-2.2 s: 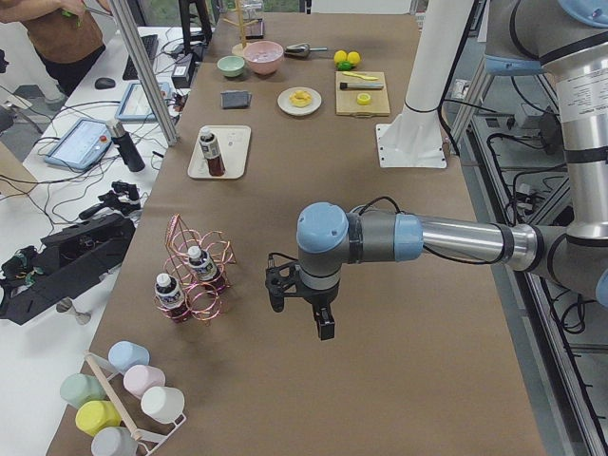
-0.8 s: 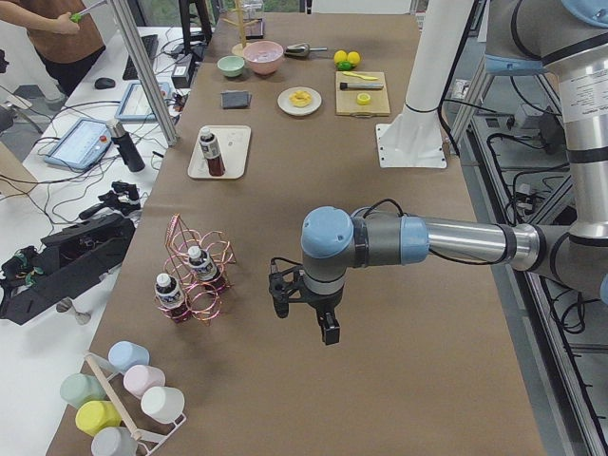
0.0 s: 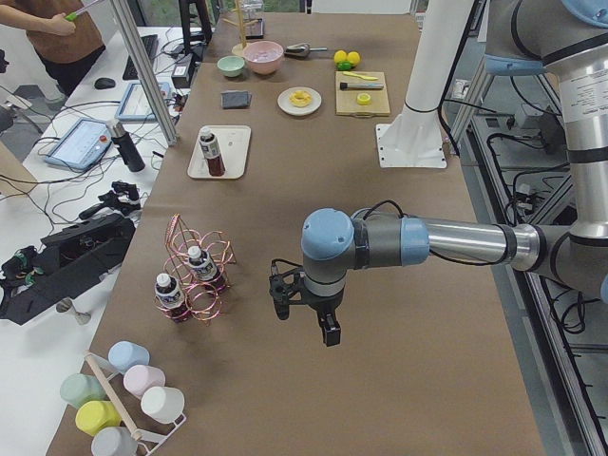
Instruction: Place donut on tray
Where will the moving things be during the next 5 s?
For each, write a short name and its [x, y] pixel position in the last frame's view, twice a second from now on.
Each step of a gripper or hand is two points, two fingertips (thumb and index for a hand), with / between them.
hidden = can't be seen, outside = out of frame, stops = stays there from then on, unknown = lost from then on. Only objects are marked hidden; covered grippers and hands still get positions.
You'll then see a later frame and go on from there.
left gripper: outside outside outside outside outside outside [291, 48]/[299, 42] [294, 59]/[302, 53] [300, 79]/[307, 73] [305, 91]/[310, 85] [306, 92]/[311, 86]
hand on the left: [67, 13]/[75, 26] [72, 10]/[72, 24] [73, 8]/[68, 22] [69, 5]/[64, 17] [65, 2]/[59, 11] [67, 3]/[62, 12] [79, 7]/[74, 22] [87, 22]/[83, 38] [92, 46]/[90, 60] [96, 60]/[95, 74] [96, 59]/[95, 74]
hand on the right: outside outside [104, 6]/[110, 15] [104, 5]/[110, 13] [104, 4]/[109, 11] [104, 4]/[109, 10] [105, 5]/[110, 12] [107, 12]/[112, 20] [110, 25]/[115, 32] [112, 32]/[117, 39] [112, 32]/[116, 38]

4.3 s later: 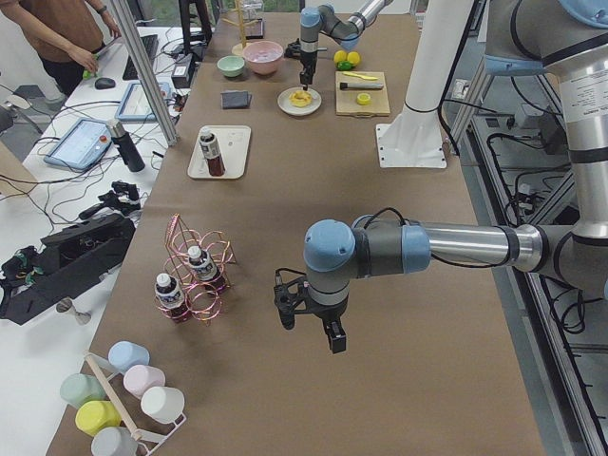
white round plate: [299, 101] [299, 101] [299, 101] [299, 101] [299, 101] [299, 102] [297, 104] [278, 111] [260, 118] [246, 124] [238, 130]
yellow donut: [300, 98] [300, 98] [300, 98] [300, 98] [300, 98] [300, 99] [298, 100] [280, 107] [262, 114] [248, 120] [240, 127]
left gripper: [304, 91]/[310, 85] [306, 92]/[311, 86] [308, 92]/[312, 87] [309, 92]/[312, 88] [310, 93]/[312, 90] [308, 93]/[310, 90] [305, 93]/[306, 90] [289, 99]/[291, 96] [273, 105]/[275, 103] [260, 112]/[263, 109] [252, 118]/[255, 115]

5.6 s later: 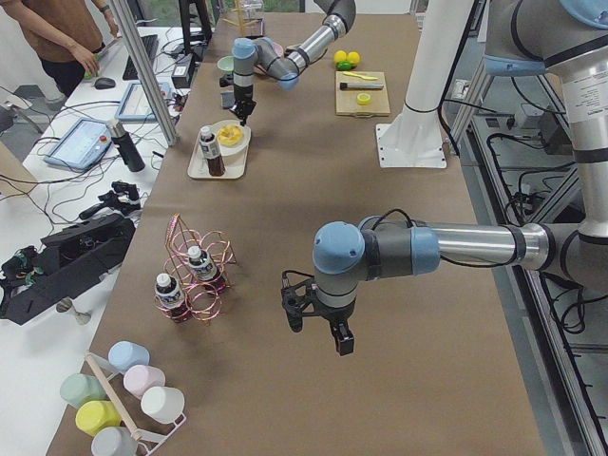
left gripper: [242, 126]/[244, 123] [240, 128]/[245, 125] [239, 127]/[248, 123] [251, 106]/[261, 100] [264, 85]/[274, 78] [276, 63]/[285, 55] [288, 40]/[294, 34] [296, 23]/[300, 18] outside outside outside
hand on the left: [98, 59]/[97, 75] [98, 59]/[97, 75] [98, 59]/[97, 75] [98, 59]/[97, 75] [98, 59]/[97, 75] [98, 59]/[97, 75] [98, 59]/[97, 75] [98, 59]/[97, 75] [97, 59]/[96, 75] [97, 59]/[96, 74] [98, 47]/[97, 62]

